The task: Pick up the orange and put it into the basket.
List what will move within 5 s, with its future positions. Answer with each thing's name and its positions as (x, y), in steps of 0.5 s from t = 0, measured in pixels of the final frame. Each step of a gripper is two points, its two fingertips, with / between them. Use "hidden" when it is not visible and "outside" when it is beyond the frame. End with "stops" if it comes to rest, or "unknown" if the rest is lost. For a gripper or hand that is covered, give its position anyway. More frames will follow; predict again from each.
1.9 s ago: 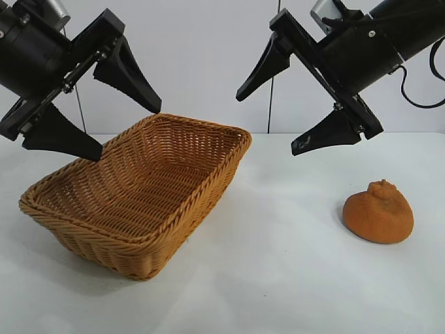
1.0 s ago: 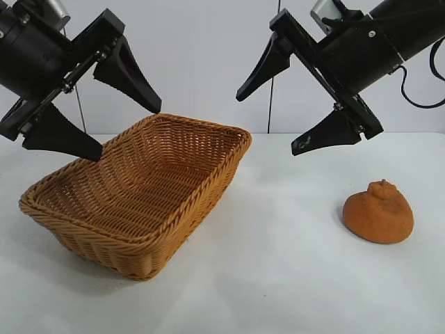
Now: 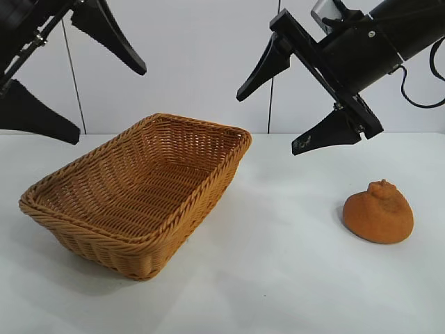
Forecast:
brown wicker basket: (137, 195) (137, 195) (137, 195) (137, 195) (143, 195) (140, 186) (148, 172) (165, 186) (174, 209) stops
robot's left gripper: (65, 181)/(118, 138) (47, 219)/(98, 180) (47, 252)/(92, 214) (65, 262)/(96, 234) (79, 248)/(84, 243) (45, 200)/(51, 196) (59, 175)/(66, 172) (81, 198)/(87, 196) (86, 212)/(97, 209) (59, 205)/(104, 195) outside/(21, 150)

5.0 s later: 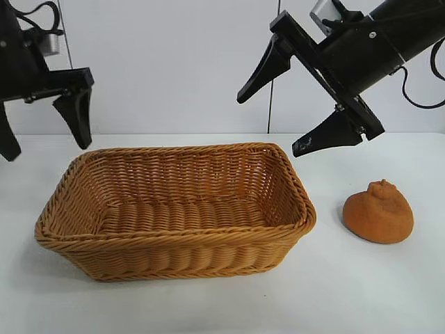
orange with knobby top: (378, 214) (378, 214) (378, 214) (378, 214) (378, 214) (378, 214) (378, 214) (378, 214) (378, 214) (379, 212) (384, 190)
robot's left gripper: outside/(21, 150) outside outside outside stops
robot's right gripper: (249, 119)/(283, 151) (249, 119)/(283, 151) (249, 120)/(283, 152) (249, 120)/(283, 152) (249, 120)/(283, 152) (248, 120)/(283, 152) (297, 163)/(341, 184) (360, 155)/(408, 162) (366, 192)/(411, 198) (376, 225)/(393, 227) (390, 162)/(394, 162)

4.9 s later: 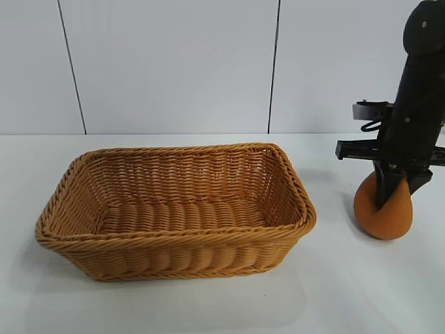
orange with knobby top: (383, 206) (385, 109) (288, 94) (226, 153) (169, 208) (172, 211) stops
robot's right gripper: (391, 183)/(395, 184) (342, 98)/(346, 98) (213, 111)/(217, 112) (168, 207)/(171, 206) (156, 213)/(192, 208) (168, 128)/(215, 122) (274, 89)/(315, 88) (360, 89)/(403, 90) (429, 124)/outside (444, 180)/outside outside

